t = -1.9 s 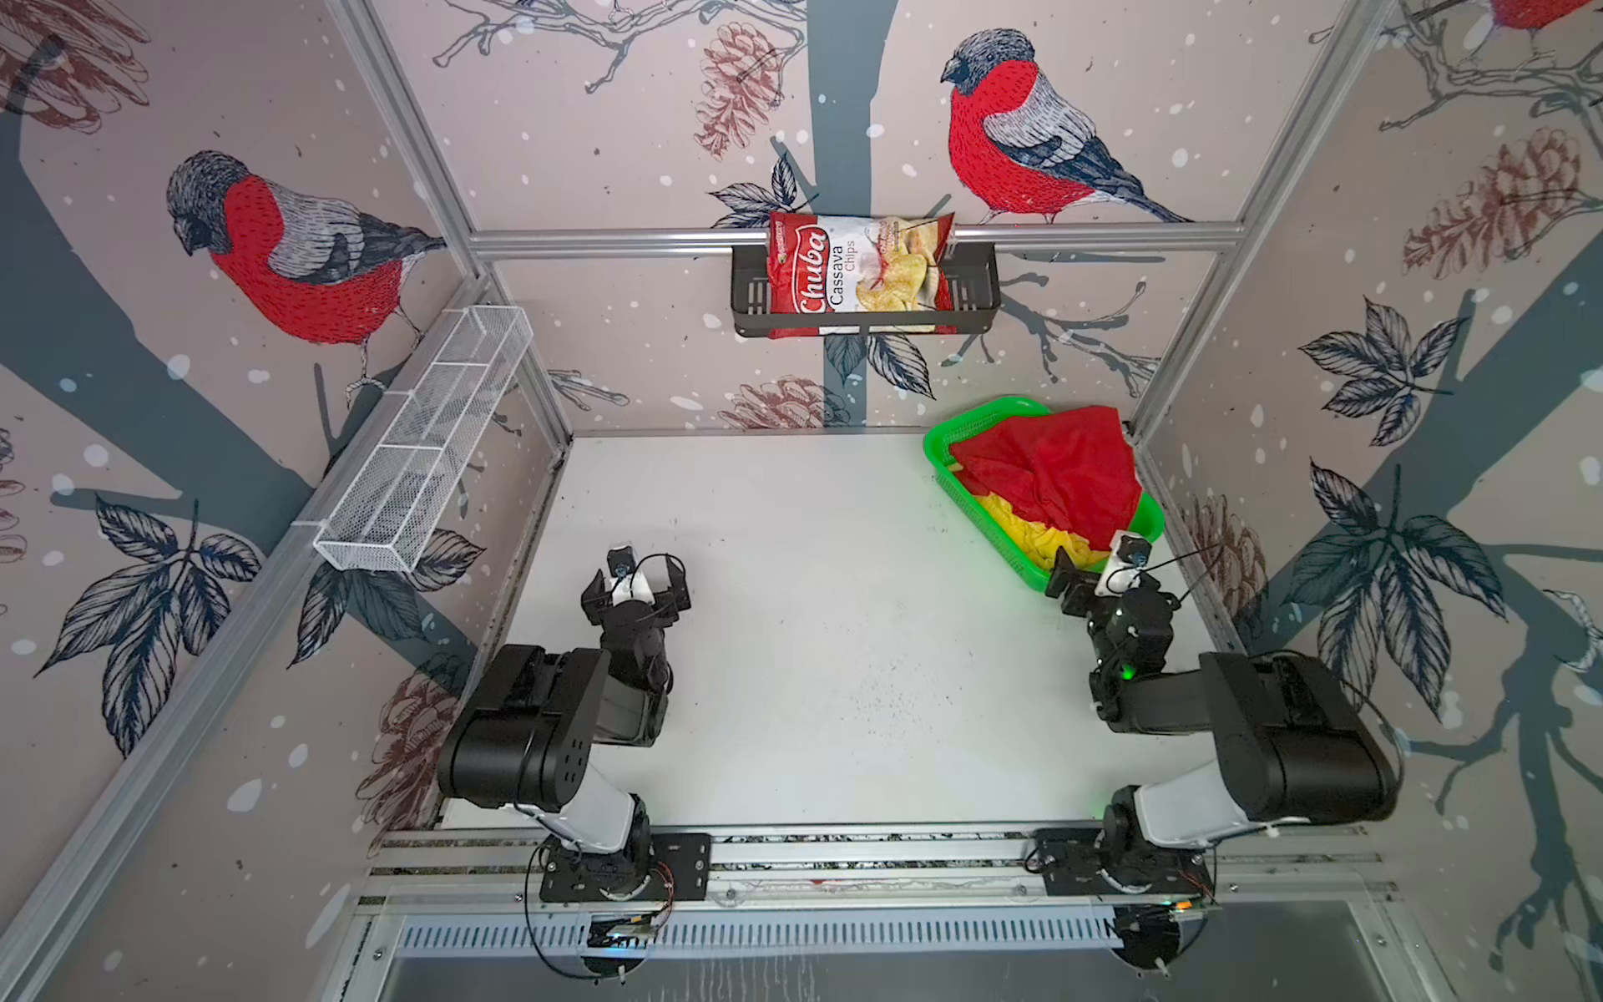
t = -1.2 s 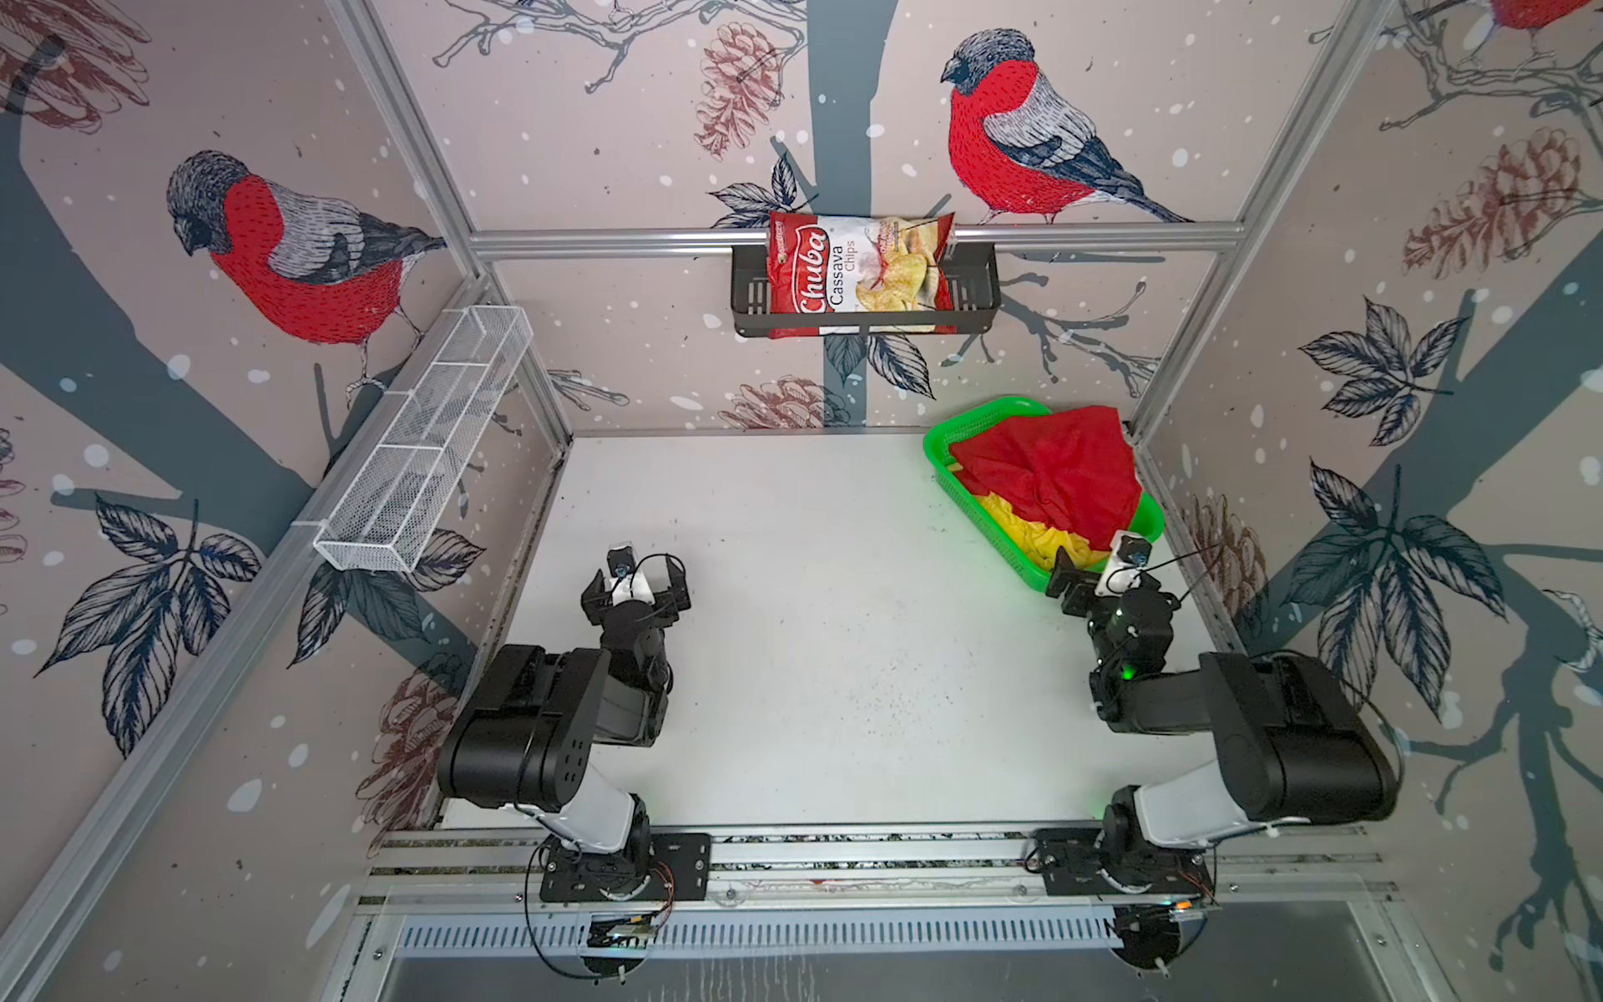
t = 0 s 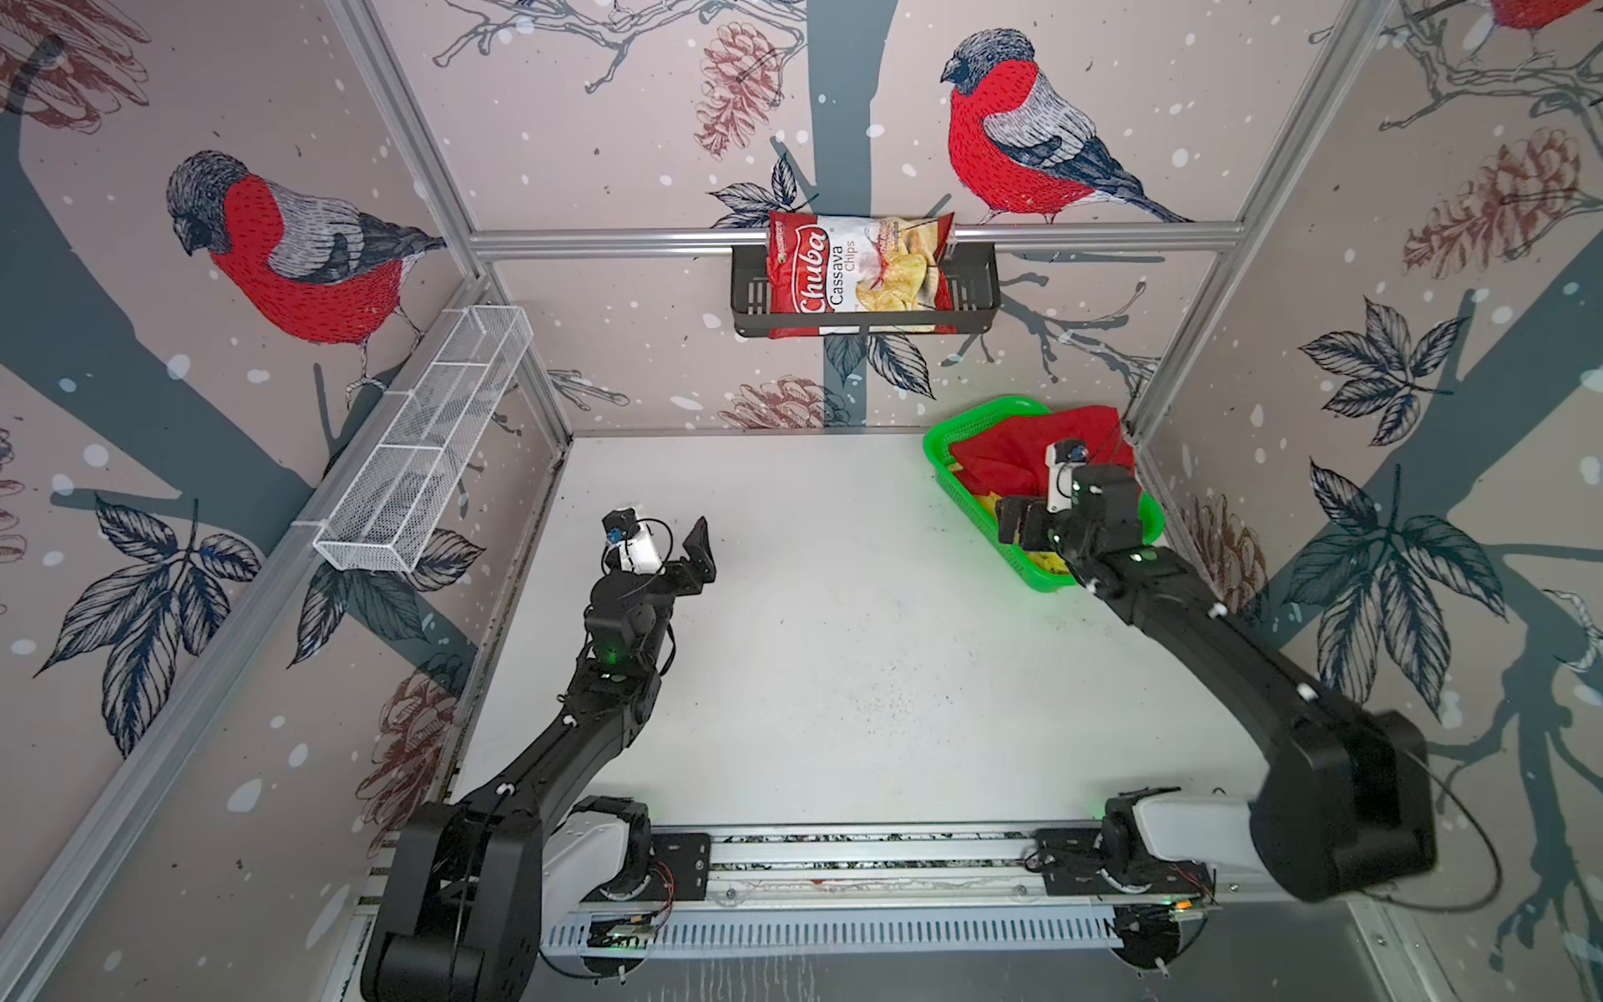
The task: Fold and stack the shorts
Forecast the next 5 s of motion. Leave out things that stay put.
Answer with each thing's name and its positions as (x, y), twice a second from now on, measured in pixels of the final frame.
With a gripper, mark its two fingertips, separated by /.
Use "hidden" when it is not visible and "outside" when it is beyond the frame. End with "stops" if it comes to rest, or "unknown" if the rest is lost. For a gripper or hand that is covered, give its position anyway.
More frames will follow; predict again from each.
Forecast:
red shorts: (1049, 471) (1049, 471) (1065, 480) (1081, 490) (1091, 490) (1101, 457) (1053, 452) (912, 549) (849, 596) stops
green plastic basket: (1042, 491) (1042, 491) (1056, 494) (1069, 497) stops
robot's left gripper: (650, 526)/(702, 520) (663, 530)/(713, 523) (670, 530)/(719, 524) (717, 508)/(766, 513) (758, 506)/(805, 517) (753, 494)/(803, 506) (723, 475)/(780, 483) (678, 466)/(740, 463) (694, 506)/(752, 508) (693, 592)/(743, 581) (674, 617)/(720, 597)
robot's right gripper: (1000, 505)/(1060, 507) (974, 533)/(1018, 539) (985, 523)/(1009, 535) (1048, 457)/(1102, 483) (1121, 473)/(1162, 491) (1163, 408)/(1164, 408) (1139, 270)/(1140, 270) (978, 321)/(979, 321) (875, 446)/(936, 431) (793, 667)/(846, 634) (777, 681)/(825, 637)

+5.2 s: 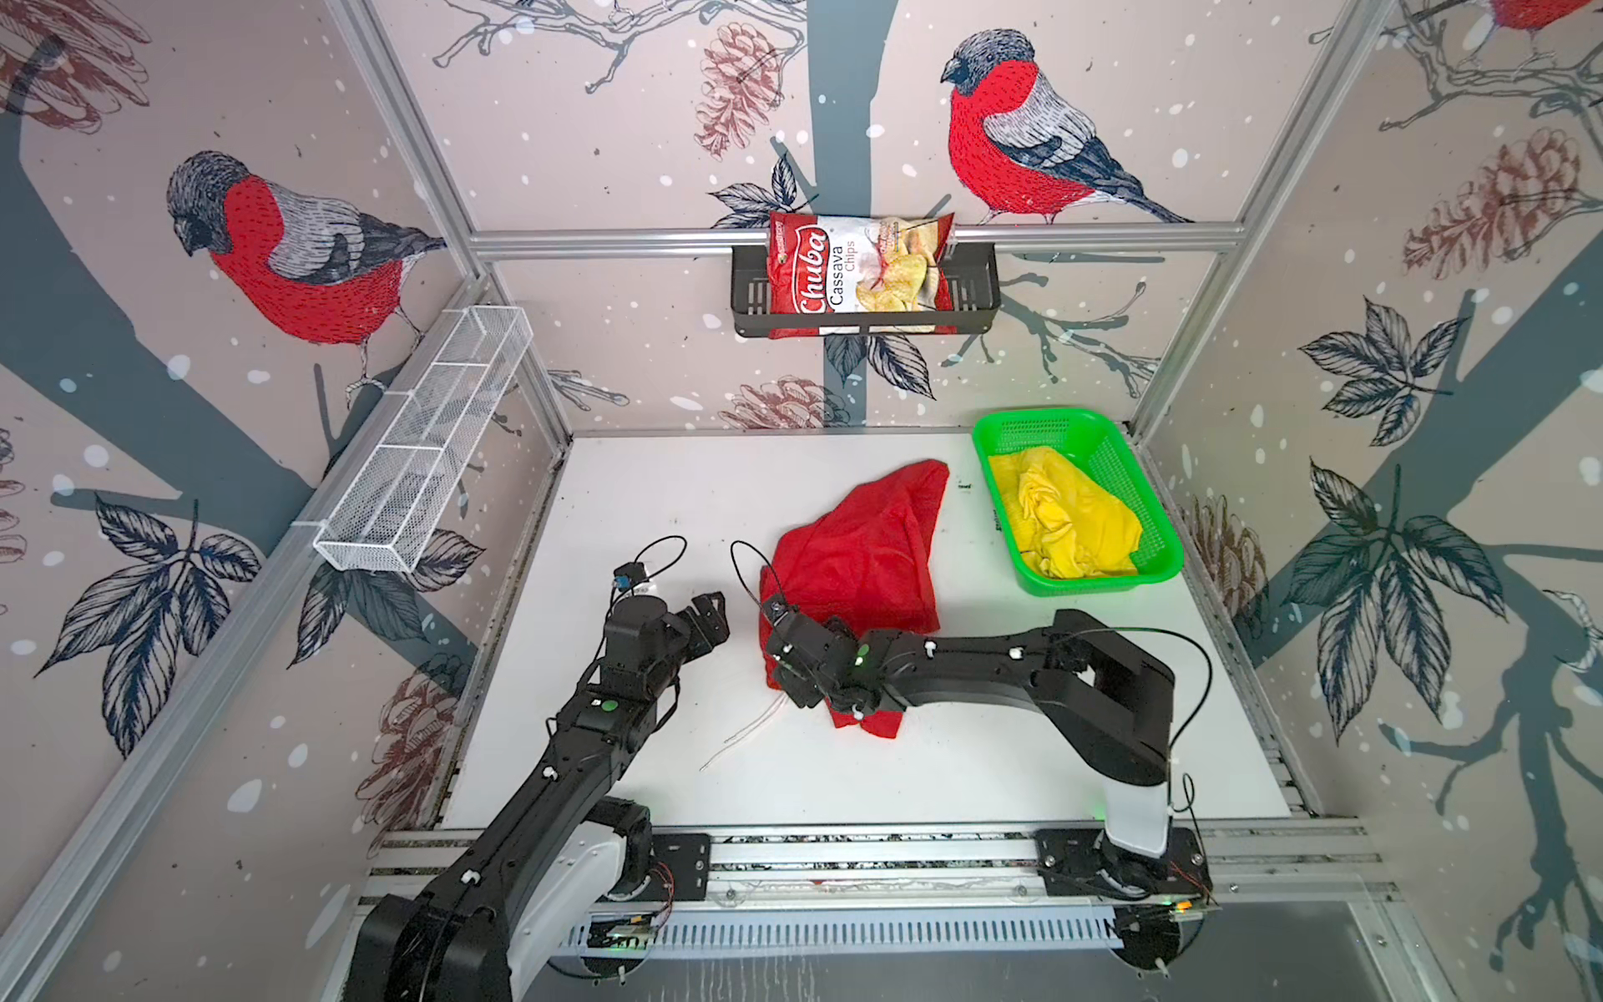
red shorts: (854, 591) (810, 587) (776, 610) (801, 631) (801, 631) (799, 629) (812, 624) (835, 624) stops
robot's left gripper: (675, 617)/(720, 596) (648, 590)/(698, 566) (595, 569)/(655, 543) (674, 599)/(722, 588) (686, 601)/(732, 591) (684, 596)/(731, 586) (676, 583)/(723, 572) (734, 602)/(773, 602) (866, 652)/(891, 689) (914, 672)/(929, 710) (918, 667)/(920, 670)
robot's right gripper: (785, 670)/(822, 635) (759, 579)/(763, 576) (872, 537)/(890, 539) (913, 612)/(957, 606) (871, 663)/(909, 631) (866, 603)/(868, 601) (941, 513)/(960, 515) (965, 549)/(1002, 558) (986, 612)/(1014, 628) (985, 628)/(1011, 646) (975, 634)/(996, 656)

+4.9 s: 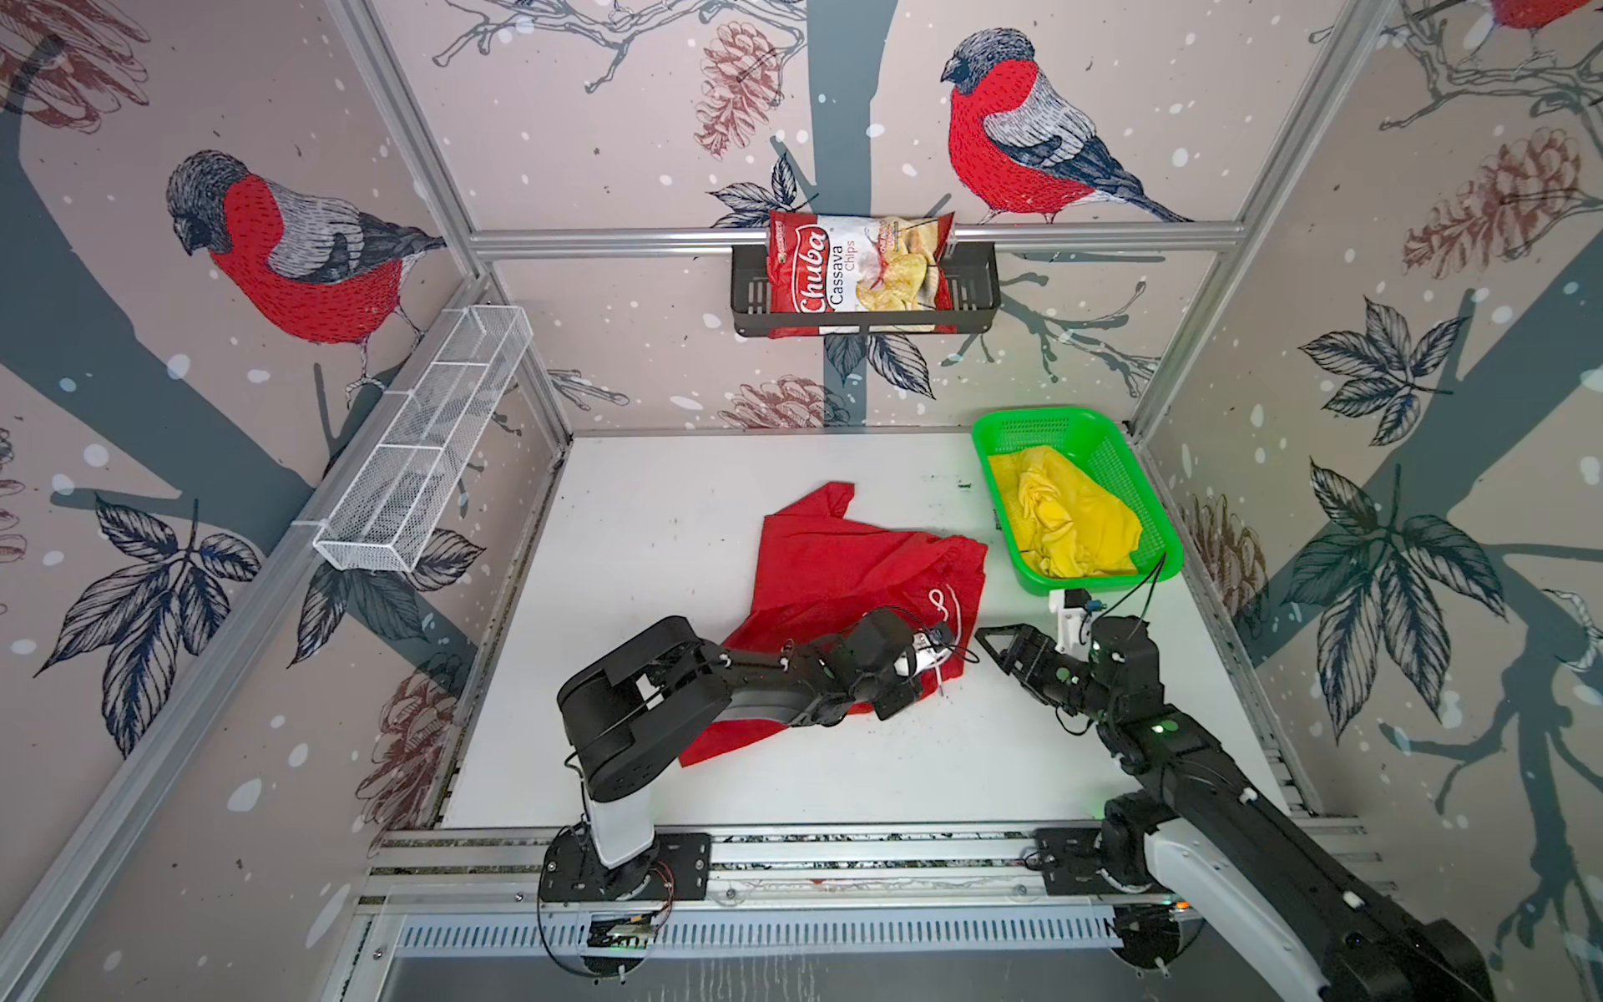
red shorts: (839, 624) (839, 624) (839, 624) (839, 624) (839, 624) (837, 628) (837, 629) (853, 629) (900, 566) (928, 511) (915, 494)
robot's left gripper: (915, 667)/(918, 673) (917, 659)/(918, 660) (837, 546)/(863, 561) (906, 647)/(926, 681) (916, 672)/(921, 681) (922, 668)/(923, 669) (925, 677)/(926, 678) (889, 609)/(911, 638) (854, 589)/(885, 622) (856, 596)/(886, 630) (852, 572)/(891, 602)
robot's right gripper: (978, 633)/(1001, 653) (965, 645)/(982, 676) (961, 638)/(980, 666) (965, 640)/(986, 668) (964, 650)/(986, 679) (953, 647)/(966, 679) (939, 644)/(943, 661) (942, 543)/(943, 545) (932, 438)/(933, 439) (946, 366)/(947, 367) (940, 339)/(943, 340)

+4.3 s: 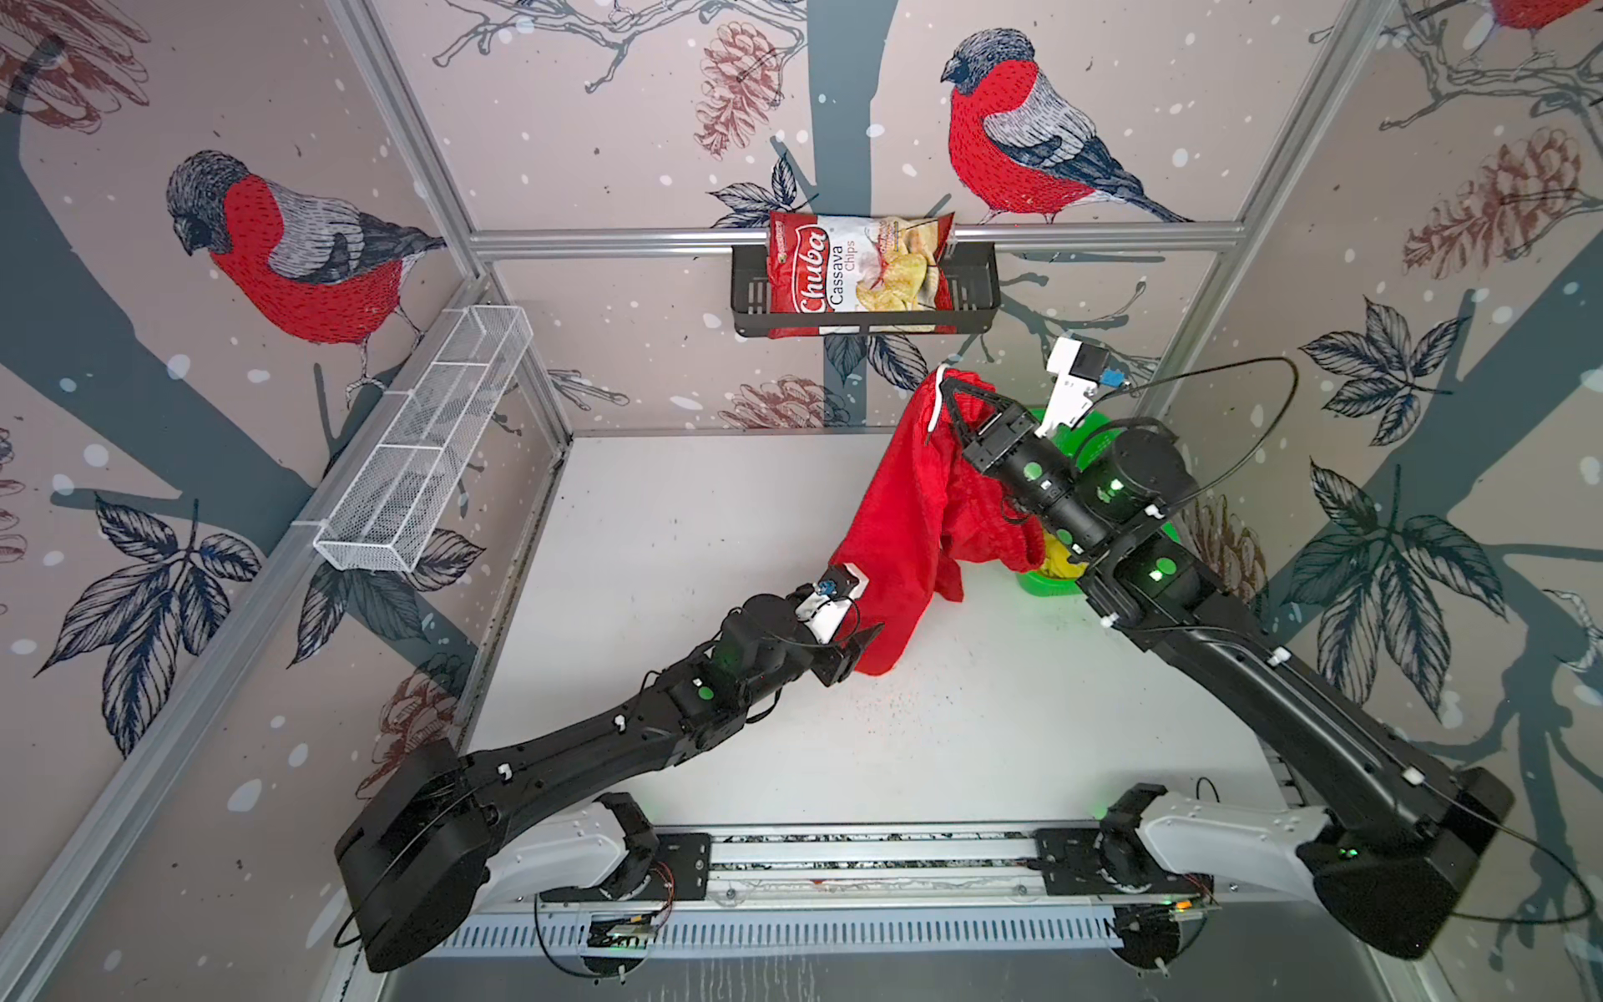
red shorts: (932, 516) (919, 500) (906, 483) (893, 471) (896, 464) (897, 463) (897, 463) (981, 468) (994, 477) (967, 493) (893, 501)
robot's left gripper: (851, 592)/(882, 625) (858, 590)/(892, 622) (854, 532)/(900, 560) (851, 520)/(898, 540) (828, 553)/(870, 567) (841, 558)/(885, 576) (850, 554)/(855, 556) (831, 549)/(833, 549) (746, 500)/(748, 501) (649, 475)/(651, 476) (640, 436)/(641, 437)
robot's right gripper: (944, 381)/(946, 382) (950, 340)/(953, 342) (925, 331)/(928, 333) (910, 326)/(914, 327) (925, 318)/(929, 319) (927, 315)/(931, 316) (928, 314)/(932, 315) (1052, 294)/(1055, 296) (1130, 326)/(1131, 328) (1130, 368)/(1131, 369) (1020, 384)/(1022, 385)

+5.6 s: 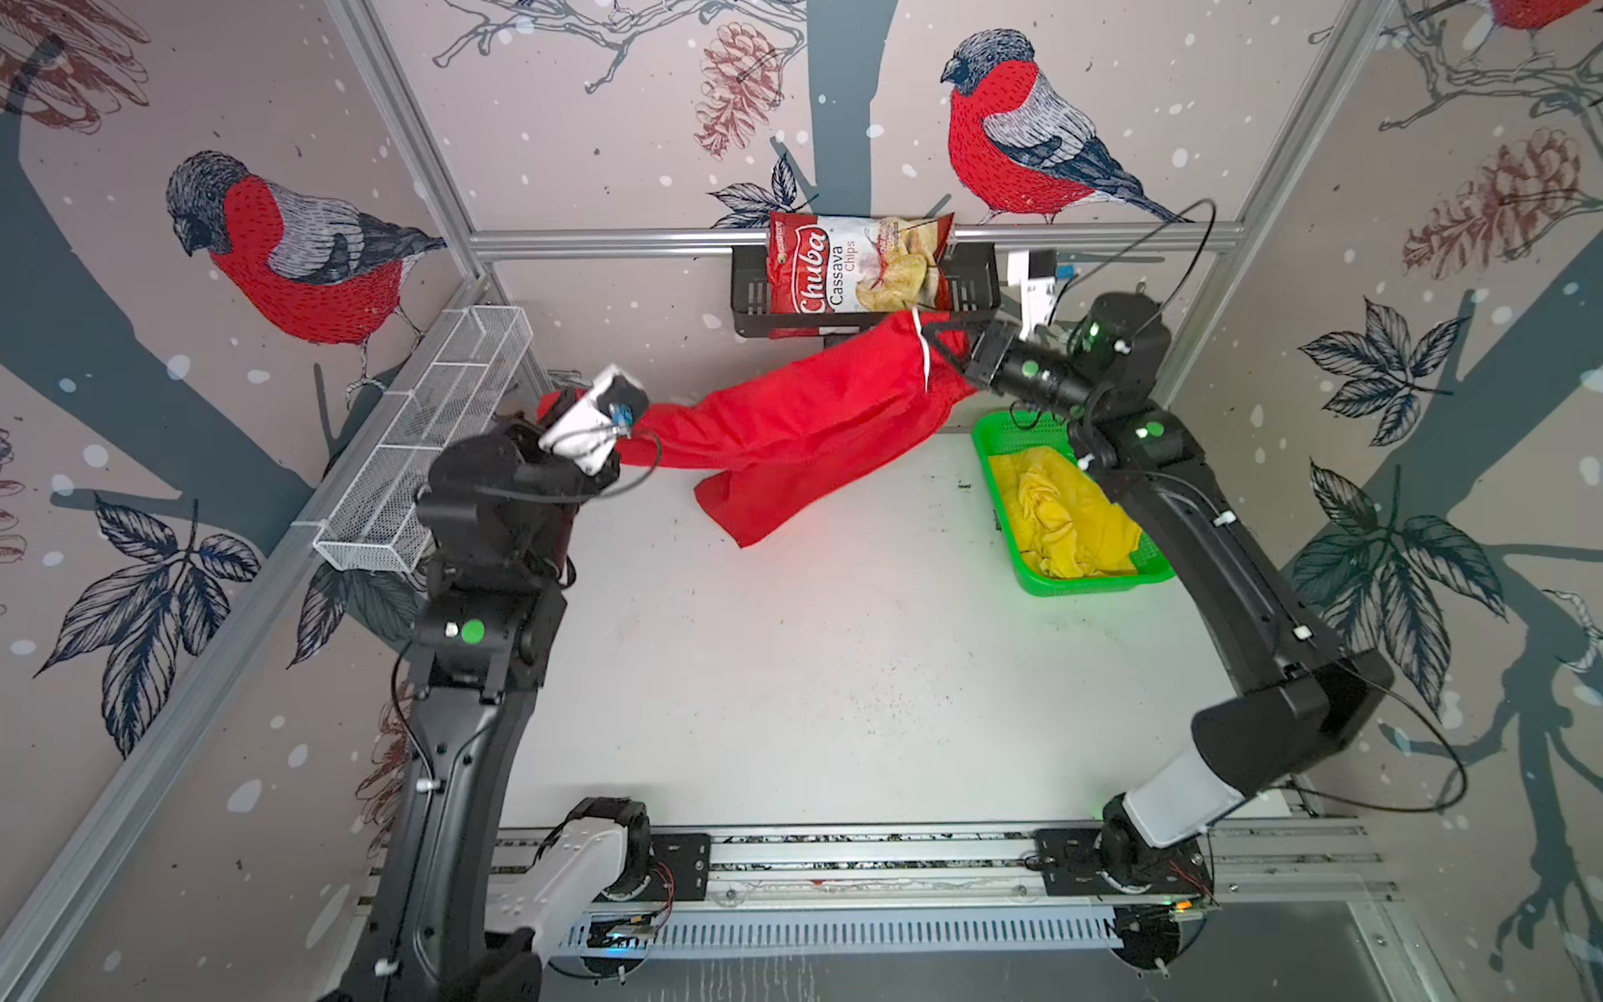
red shorts: (794, 426) (817, 546) (824, 564) (872, 507) (914, 536) (794, 408) (797, 521) (820, 579) (824, 595) (818, 600) (815, 609)
robot's left gripper: (574, 390)/(576, 391) (645, 596)/(646, 597) (633, 637)/(633, 639) (575, 497)/(578, 499) (610, 448)/(612, 450) (588, 326)/(591, 327) (636, 566)/(637, 568) (660, 690)/(664, 710) (658, 666)/(678, 731) (644, 637)/(676, 701) (639, 604)/(687, 650)
robot's right gripper: (923, 330)/(925, 331) (925, 554)/(926, 556) (943, 582)/(945, 583) (1035, 402)/(1036, 402) (1022, 354)/(1024, 354) (914, 252)/(916, 253) (936, 499)/(937, 500) (941, 627)/(945, 629) (970, 614)/(994, 625) (844, 623)/(868, 622) (839, 679)/(863, 679)

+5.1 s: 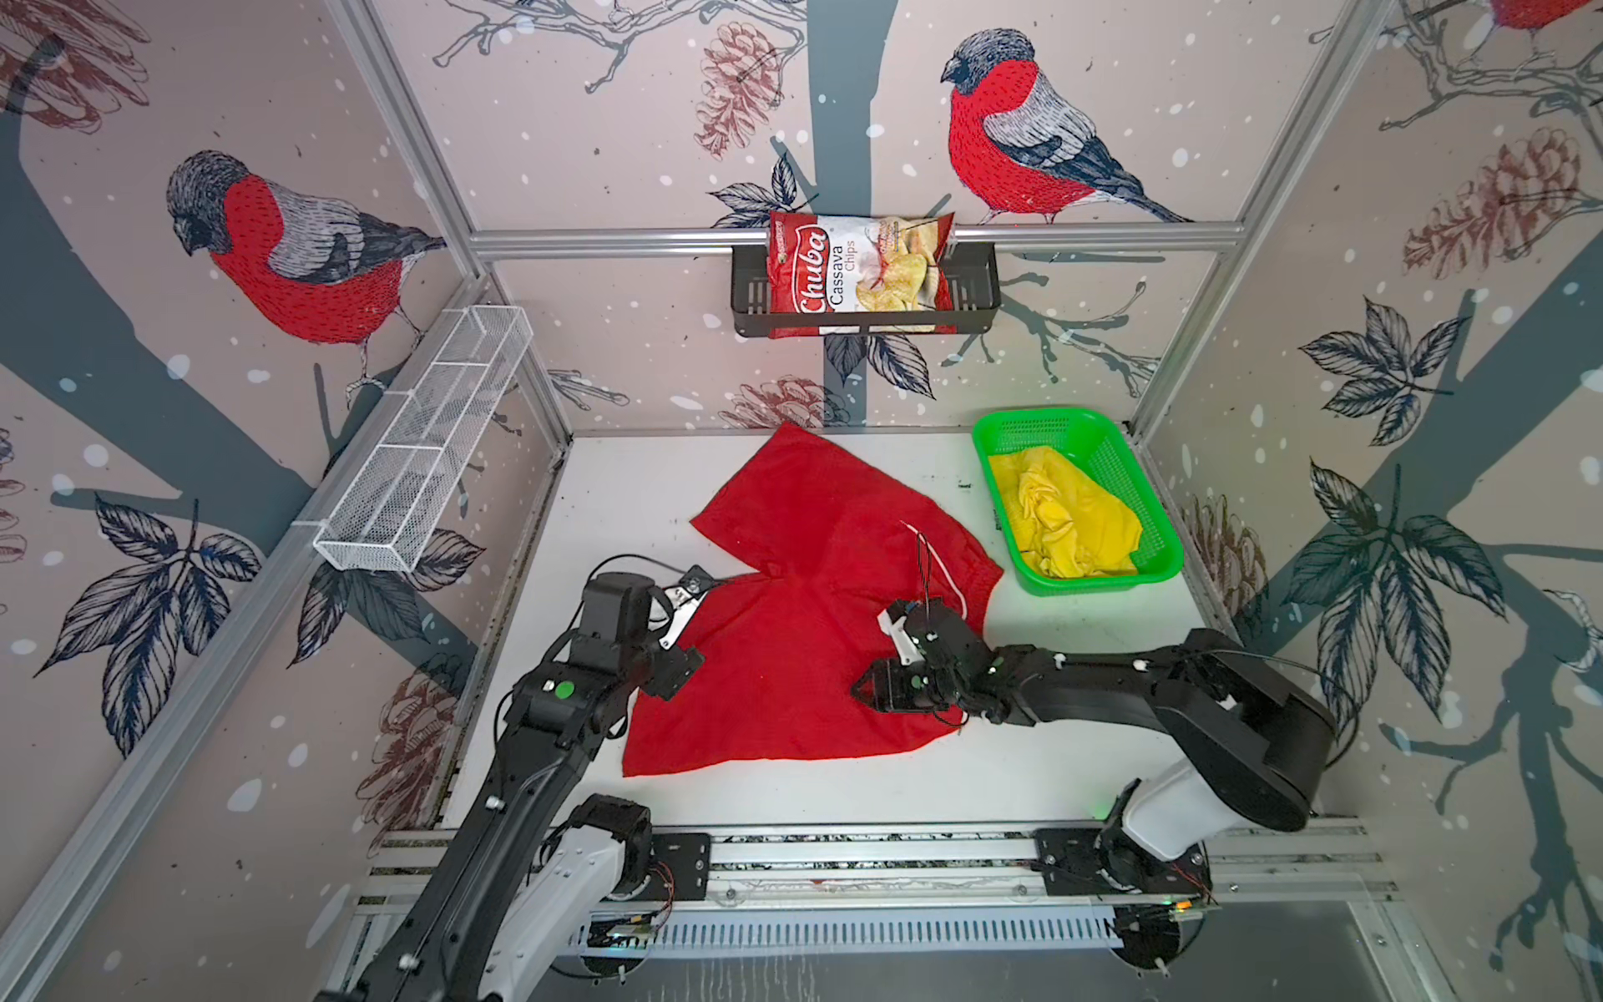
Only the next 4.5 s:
red shorts: (814, 611) (816, 620) (817, 624) (798, 626) (782, 629) stops
robot's left gripper: (639, 604)/(688, 647) (675, 591)/(705, 623) (672, 590)/(695, 623) (678, 606)/(679, 606) (618, 585)/(636, 602) (652, 530)/(675, 535) (689, 569)/(706, 567) (653, 573)/(672, 568) (668, 528)/(691, 520) (721, 488)/(741, 481)
robot's right gripper: (852, 692)/(876, 693) (890, 695)/(912, 697) (896, 696)/(916, 696) (900, 701)/(919, 702) (876, 689)/(896, 686) (859, 547)/(882, 547) (843, 529)/(868, 530) (879, 506)/(904, 511) (867, 490)/(895, 491) (846, 594)/(872, 591)

